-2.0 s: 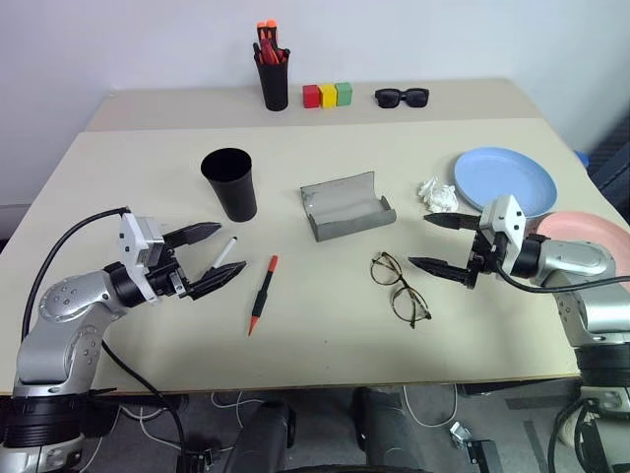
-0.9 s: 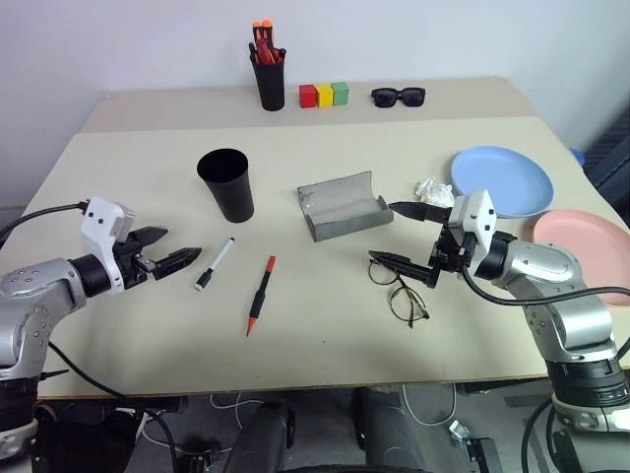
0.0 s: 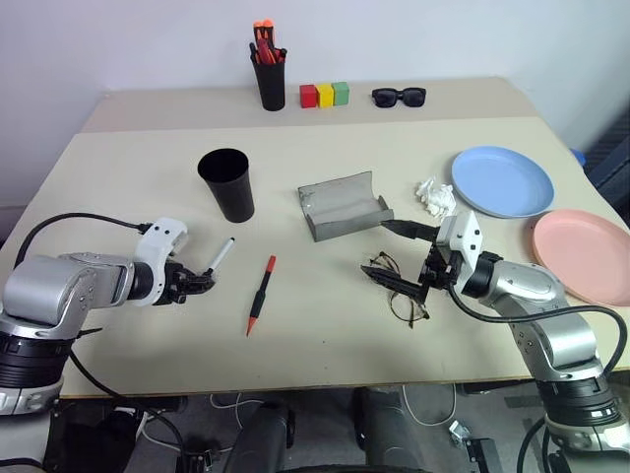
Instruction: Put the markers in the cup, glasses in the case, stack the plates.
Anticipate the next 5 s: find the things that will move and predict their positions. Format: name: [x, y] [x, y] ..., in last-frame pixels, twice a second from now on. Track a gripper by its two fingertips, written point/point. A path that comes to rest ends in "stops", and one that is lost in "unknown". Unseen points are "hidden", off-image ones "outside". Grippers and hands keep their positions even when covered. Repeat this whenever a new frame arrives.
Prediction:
white marker with black cap: [215, 263] [238, 240] [227, 84] [219, 86] [210, 87] [225, 152] [225, 184] stops
red and black marker: [262, 295] [262, 295] [262, 295] [262, 295] [262, 295] [262, 295] [262, 295] [262, 295] [263, 295] [269, 296] [282, 296]
left gripper: [202, 277]/[215, 281] [227, 259]/[231, 261] [222, 123]/[231, 128] [217, 123]/[226, 128] [212, 122]/[220, 127] [210, 139]/[238, 153] [226, 180]/[259, 197] [260, 258]/[295, 267] [247, 290]/[283, 299] [261, 303]/[285, 305] [260, 304]/[266, 305]
right gripper: [380, 223]/[360, 267] [381, 226]/[361, 271] [391, 203]/[369, 245] [389, 204]/[367, 246] [388, 205]/[365, 247] stops

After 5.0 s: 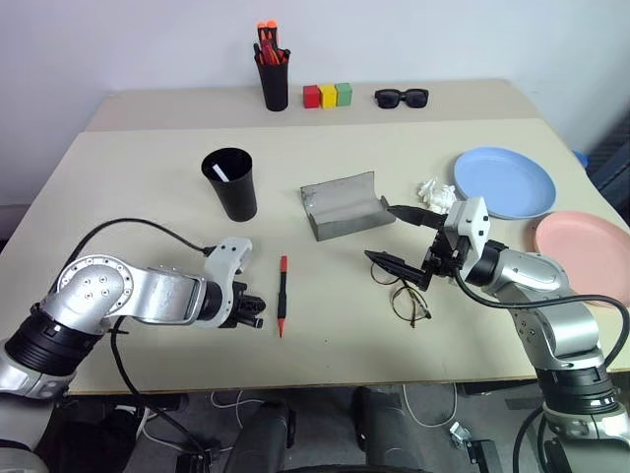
red and black marker: [282, 296] [282, 296] [282, 297] [283, 299] [274, 300] [253, 294] [232, 288] [230, 287] [234, 288] [253, 269] [251, 101]
left gripper: [260, 304]/[266, 305] [261, 287]/[287, 294] [270, 286]/[297, 294] [277, 291]/[293, 296] [273, 292]/[280, 295] [250, 290]/[260, 294] [227, 289]/[240, 293] [222, 289]/[241, 296] [229, 294]/[240, 298] [246, 277]/[252, 280] [248, 127]/[256, 132]
right gripper: [387, 208]/[364, 251] [383, 209]/[361, 252] [380, 209]/[360, 252] [379, 208]/[358, 251] [378, 207]/[356, 250] [378, 208]/[357, 252] [378, 210]/[357, 253] [378, 210]/[357, 253] [378, 210]/[357, 253] [378, 210]/[357, 253] [388, 190]/[368, 234]

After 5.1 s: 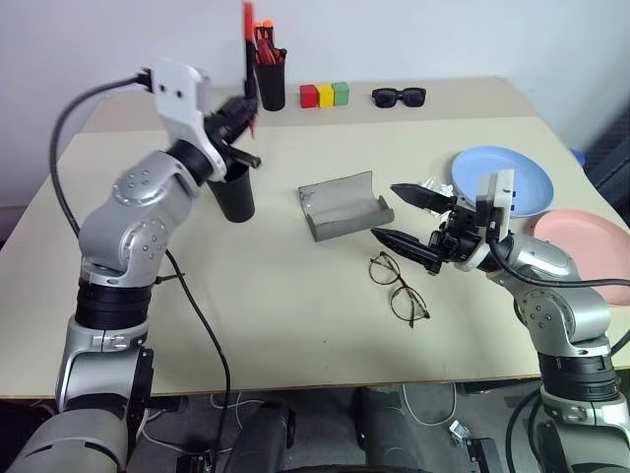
red and black marker: [250, 68] [193, 70] [200, 118] [219, 159] hidden [236, 183] stops
grey glasses case: [345, 207] [345, 207] [345, 207] [345, 207] [345, 207] [349, 209] [340, 210] [315, 220] [311, 236] stops
left gripper: [248, 97]/[257, 102] [201, 96]/[210, 100] [197, 128]/[215, 131] [196, 140]/[241, 144] [267, 155]/[304, 171] [349, 203]/[370, 220] [349, 224]/[356, 230] [321, 234]/[327, 240] [315, 237]/[323, 254] [292, 223]/[303, 259] [247, 238]/[255, 282]
right gripper: [390, 186]/[370, 230] [389, 187]/[369, 231] [388, 188]/[368, 232] [387, 189]/[367, 233] [392, 190]/[371, 233] [399, 191]/[376, 234] [402, 192]/[377, 235] [401, 191]/[376, 235] [402, 196]/[377, 237] [409, 210]/[381, 245] [417, 232]/[384, 256]

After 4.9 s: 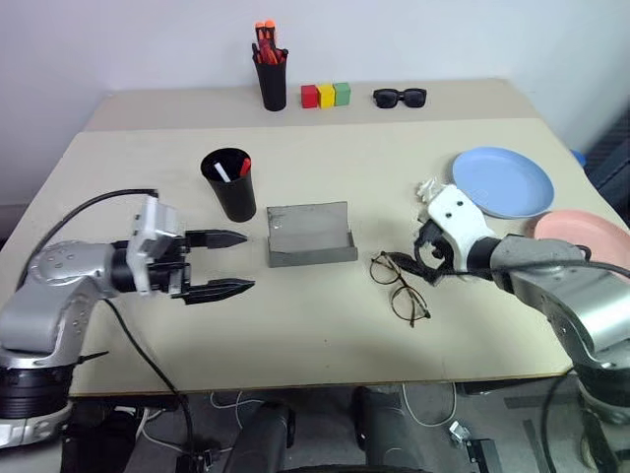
tortoiseshell eyeglasses: [400, 289] [400, 289] [402, 287] [408, 288] [428, 230] [317, 199] [303, 221] [306, 238] [309, 254] [309, 248] [309, 246]
left gripper: [248, 238]/[255, 283] [244, 234]/[253, 280] [241, 231]/[251, 277] [242, 230]/[253, 276] [235, 221]/[248, 265] [214, 229]/[232, 268] [218, 228]/[236, 267] [221, 228]/[240, 268] [224, 229]/[244, 268] [232, 213]/[252, 247] [296, 196]/[300, 200]
right gripper: [416, 227]/[383, 253] [418, 253]/[391, 269] [413, 279]/[397, 283] [412, 279]/[406, 282] [432, 220]/[425, 223] [325, 186]/[319, 190] [309, 212]/[302, 218] [312, 229]/[304, 237] [316, 245]/[305, 257] [322, 178]/[301, 214] [356, 192]/[333, 233]

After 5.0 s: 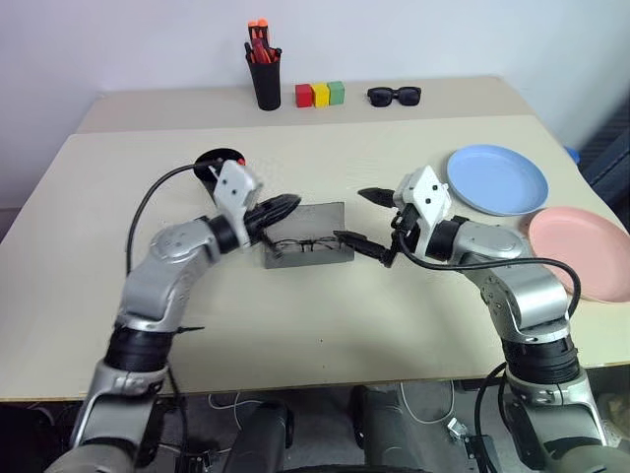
grey glasses case: [310, 236] [310, 236] [310, 236] [310, 237] [310, 237] [311, 239] [312, 241] [313, 247] [313, 252] stops
left gripper: [296, 196]/[300, 200] [320, 169]/[324, 172] [316, 182]/[320, 185] [313, 187]/[317, 190] [308, 191]/[312, 194] [300, 196]/[304, 199] [298, 199]/[302, 202] [304, 211]/[309, 216] [306, 226]/[314, 233] [299, 227]/[316, 246] [293, 206]/[313, 238]
right gripper: [356, 192]/[333, 233] [363, 189]/[337, 229] [361, 193]/[335, 233] [359, 195]/[332, 235] [356, 196]/[330, 236] [355, 197]/[328, 237] [353, 199]/[326, 238] [353, 197]/[326, 237] [353, 194]/[327, 234] [362, 188]/[335, 227] [404, 174]/[372, 210]

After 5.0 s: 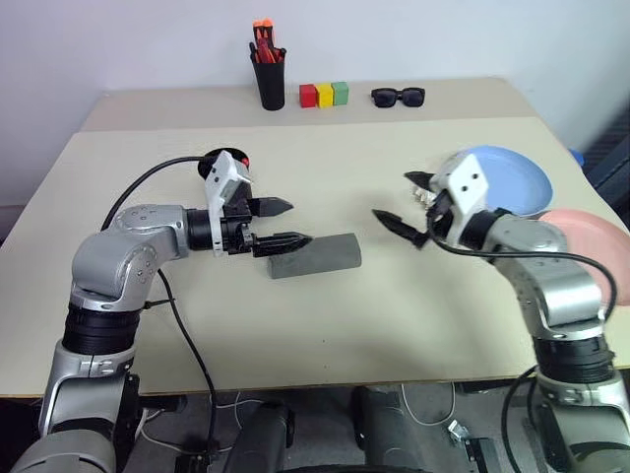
pink plate: [589, 256] [589, 256] [601, 254] [586, 214] [521, 167] [501, 176] [500, 176] [496, 175] [493, 173] [492, 175] [505, 179]
crumpled white tissue: [433, 197] [433, 197] [433, 197] [433, 197] [433, 197] [433, 197] [438, 192] [452, 178] [462, 169] [460, 169] [474, 173]
left gripper: [293, 206]/[313, 238] [293, 186]/[312, 230] [299, 186]/[316, 232] [297, 183]/[315, 227] [292, 180]/[314, 223] [288, 181]/[311, 224] [287, 178]/[310, 222] [286, 176]/[309, 220] [282, 175]/[307, 218] [239, 193]/[263, 236] [210, 234]/[234, 274]
right gripper: [404, 174]/[372, 210] [527, 209]/[487, 232] [560, 235]/[539, 253] [549, 216]/[542, 224] [492, 172]/[474, 186] [462, 174]/[432, 193] [446, 180]/[423, 198] [466, 169]/[447, 185] [489, 150]/[471, 166] [377, 192]/[358, 236] [373, 224]/[370, 275]

